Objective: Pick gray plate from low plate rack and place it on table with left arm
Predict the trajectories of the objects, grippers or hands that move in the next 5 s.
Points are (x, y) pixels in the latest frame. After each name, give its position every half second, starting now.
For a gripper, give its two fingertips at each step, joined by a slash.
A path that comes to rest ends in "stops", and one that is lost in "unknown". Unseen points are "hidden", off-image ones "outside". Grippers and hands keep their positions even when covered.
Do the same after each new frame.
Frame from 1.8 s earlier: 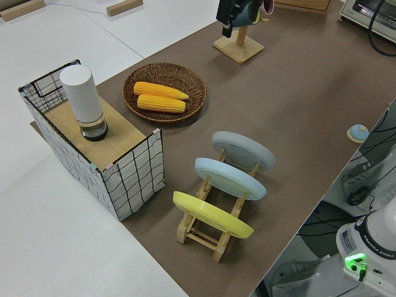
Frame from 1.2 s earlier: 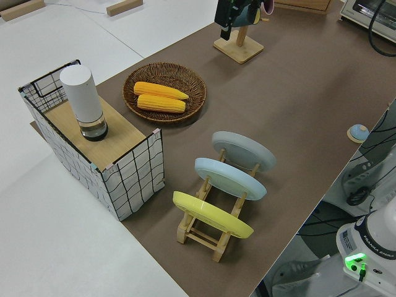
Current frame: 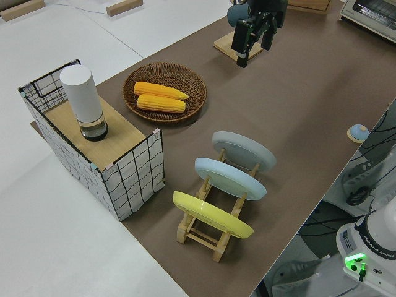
gray plate: (244, 152) (244, 152) (244, 152) (244, 152) (244, 152) (244, 152) (244, 151) (245, 149) (253, 139) (261, 126) (270, 114)
robot's left gripper: (264, 50)/(242, 66) (255, 74)/(235, 92) (251, 103)/(230, 122) (252, 124)/(232, 144) (251, 134)/(232, 153) (252, 139)/(234, 157) (247, 148)/(240, 155) (245, 149)/(243, 152) (246, 145)/(244, 147) (251, 129)/(248, 131) (266, 115)/(263, 117)

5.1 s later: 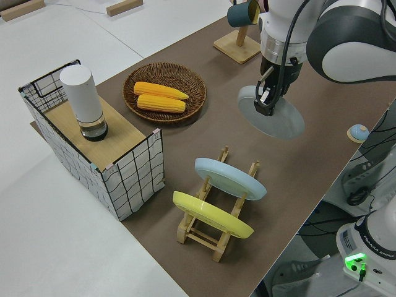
gray plate: (271, 112) (291, 104) (303, 100) hidden hidden hidden (289, 129) (285, 132) (282, 135) stops
robot's left gripper: (269, 112)/(267, 115) (286, 104)/(284, 107) (292, 109)/(290, 112) (290, 118)/(288, 121) (289, 128)/(287, 131) (286, 134)/(283, 136) (290, 127)/(279, 139) (288, 116)/(268, 137) (275, 102)/(254, 123) (268, 82)/(246, 103) (265, 54)/(242, 74)

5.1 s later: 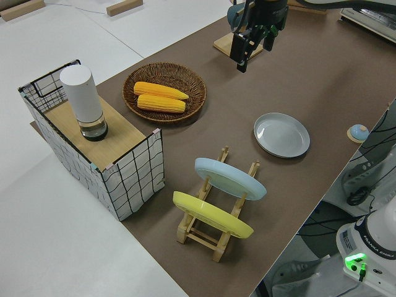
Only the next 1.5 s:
robot's left gripper: (265, 50)/(242, 70) (272, 37)/(248, 56) (278, 37)/(251, 49) (278, 37)/(252, 48)

